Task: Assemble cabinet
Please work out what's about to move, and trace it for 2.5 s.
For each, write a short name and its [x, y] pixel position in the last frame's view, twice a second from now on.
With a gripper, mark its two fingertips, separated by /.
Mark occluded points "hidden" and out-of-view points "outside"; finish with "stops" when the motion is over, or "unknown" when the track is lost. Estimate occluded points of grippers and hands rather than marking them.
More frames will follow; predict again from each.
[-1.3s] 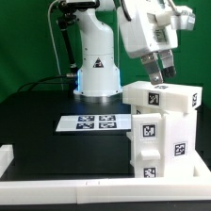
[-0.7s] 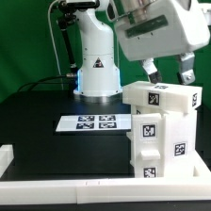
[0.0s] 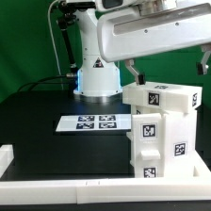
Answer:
white cabinet body with doors: [164, 144] [164, 144] [164, 144] [163, 144] [162, 144] [159, 143]
robot gripper: [142, 84]/[200, 74] [143, 87]/[196, 73] [150, 96]/[189, 79] [149, 102]/[180, 89] [147, 104]/[177, 91] [143, 103]/[182, 92]

